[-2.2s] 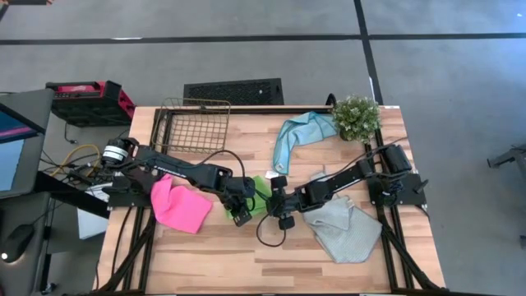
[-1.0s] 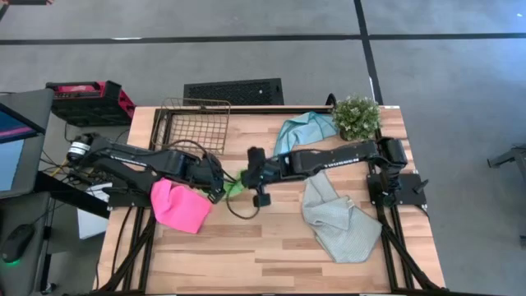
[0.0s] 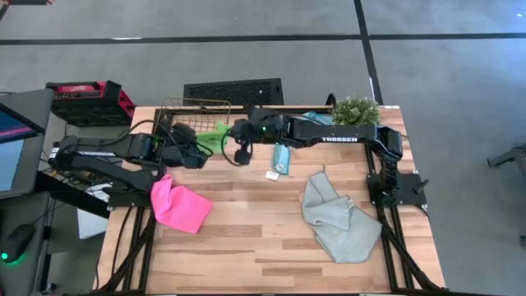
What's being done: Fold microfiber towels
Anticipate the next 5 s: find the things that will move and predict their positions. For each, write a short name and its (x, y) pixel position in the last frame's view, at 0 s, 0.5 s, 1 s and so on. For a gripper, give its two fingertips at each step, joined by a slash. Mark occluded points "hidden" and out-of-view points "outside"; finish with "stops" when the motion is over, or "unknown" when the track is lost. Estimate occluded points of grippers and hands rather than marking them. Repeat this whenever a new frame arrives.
green towel: (211, 138) (207, 128) (204, 119) (207, 117) (208, 122) (208, 127) (209, 132) (208, 136) (207, 139) stops
robot's left gripper: (194, 136)/(194, 136) (183, 116)/(183, 116) (181, 114)/(181, 114) (189, 111)/(189, 111) (188, 114)/(188, 114) (193, 121)/(193, 121) (194, 127)/(194, 128) (197, 132)/(200, 136) (196, 134)/(198, 139) (198, 138)/(199, 142) (192, 118)/(194, 120)
robot's right gripper: (224, 131)/(224, 131) (213, 120)/(213, 120) (212, 112)/(212, 112) (216, 110)/(216, 109) (216, 117)/(216, 117) (216, 119)/(217, 118) (216, 123)/(217, 121) (215, 126)/(216, 121) (215, 129)/(215, 120) (219, 130)/(218, 124) (219, 126)/(219, 121)

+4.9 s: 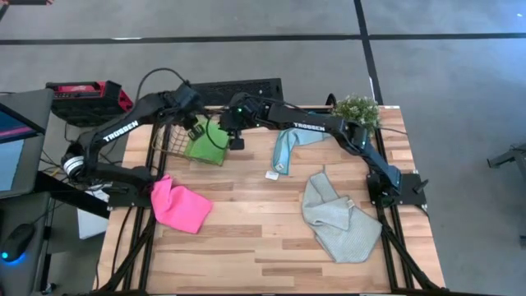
robot's left gripper: (191, 117)/(193, 120) (192, 118)/(195, 120) (206, 130)/(208, 133) (212, 144)/(213, 147) (209, 153)/(210, 155) (215, 142)/(216, 145) (216, 148)/(217, 151) (213, 126)/(214, 129) (214, 143)/(215, 147) (217, 160)/(218, 164) (230, 163)/(231, 167)
robot's right gripper: (219, 128)/(219, 123) (221, 125)/(220, 119) (222, 125)/(221, 119) (222, 125)/(221, 119) (221, 125)/(221, 119) (221, 123)/(221, 117) (221, 122)/(221, 117) (231, 117)/(231, 111) (285, 151)/(283, 146) (309, 176)/(310, 171) (340, 196)/(343, 192)

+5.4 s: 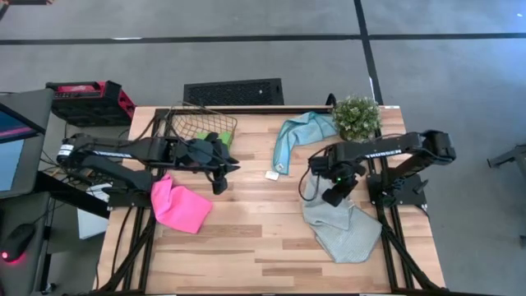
robot's left gripper: (239, 163)/(240, 167) (245, 165)/(246, 169) (245, 166)/(246, 170) (245, 166)/(246, 170) (245, 166)/(246, 170) (245, 166)/(246, 170) (257, 176)/(257, 180) (287, 180)/(287, 184) (308, 186)/(307, 190) (313, 187)/(311, 190) (316, 186)/(313, 189)
robot's right gripper: (343, 199)/(346, 195) (347, 200)/(351, 197) (346, 201)/(350, 199) (345, 200)/(349, 198) (336, 199)/(337, 198) (323, 190)/(323, 190) (312, 179)/(312, 179) (320, 193)/(320, 192) stops

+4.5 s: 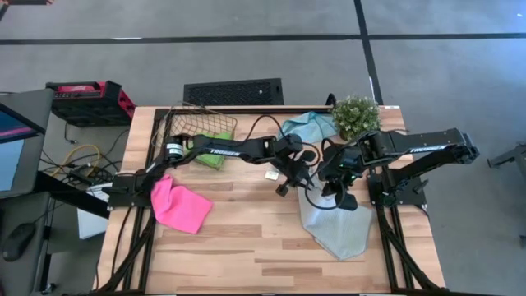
gray towel: (334, 215) (334, 215) (334, 215) (334, 215) (334, 215) (334, 215) (334, 215) (332, 214) (317, 195) (296, 157) (287, 135)
robot's left gripper: (313, 187)/(311, 190) (316, 186)/(313, 189) (310, 194)/(307, 197) (306, 197)/(303, 199) (306, 187)/(304, 190) (304, 181)/(302, 184) (305, 184)/(303, 187) (298, 190)/(298, 190) (284, 170)/(284, 170) (262, 124)/(262, 124) (250, 87)/(250, 87)
robot's right gripper: (323, 196)/(323, 196) (322, 196)/(322, 196) (322, 195)/(322, 195) (322, 195)/(322, 195) (322, 195)/(322, 195) (322, 195)/(322, 195) (323, 195)/(323, 195) (323, 195)/(323, 195) (329, 175)/(329, 175) (333, 130)/(333, 130) (329, 88)/(329, 88)

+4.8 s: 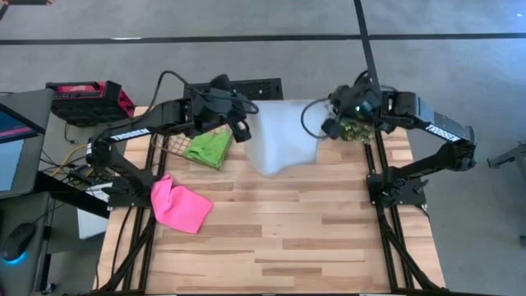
gray towel: (284, 134) (291, 138) (287, 155) (280, 178) (279, 198) (277, 217) (277, 219) (277, 218) (278, 214) stops
robot's left gripper: (252, 101)/(252, 101) (253, 105)/(253, 105) (243, 157)/(243, 157) (242, 201)/(242, 201) (245, 243)/(245, 243) (247, 261)/(247, 261) (250, 243)/(250, 243) (252, 224)/(252, 224) (251, 210)/(251, 210) (253, 202)/(253, 202) (252, 192)/(255, 198)
robot's right gripper: (330, 101)/(330, 101) (332, 108)/(332, 108) (329, 154)/(329, 154) (332, 182)/(332, 182) (329, 217)/(329, 217) (332, 242)/(332, 242) (329, 223)/(329, 223) (327, 208)/(327, 207) (323, 196)/(323, 196) (322, 194)/(323, 192) (319, 193)/(322, 185)

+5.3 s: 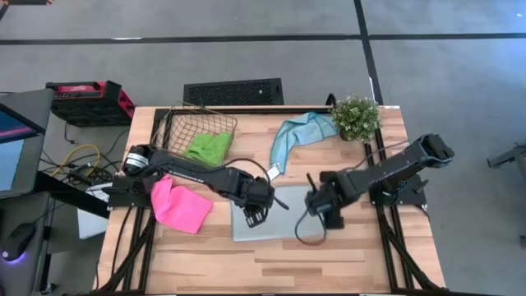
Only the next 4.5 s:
gray towel: (278, 213) (278, 213) (278, 213) (278, 213) (277, 211) (269, 212) (259, 213) (255, 214) stops
robot's left gripper: (252, 200)/(255, 208) (248, 210)/(251, 218) (247, 213)/(251, 220) (247, 214)/(250, 222) (246, 214)/(249, 221) (242, 218)/(246, 225) (238, 223)/(243, 231) (237, 224)/(241, 231) (236, 226)/(241, 233) (234, 230)/(239, 236)
robot's right gripper: (325, 210)/(324, 198) (322, 235)/(318, 225) (321, 235)/(318, 225) (324, 232)/(321, 222) (323, 220)/(322, 219) (299, 210)/(299, 209) (268, 214)/(268, 214) (244, 218)/(244, 218) (247, 223)/(244, 217) (259, 223)/(254, 210)

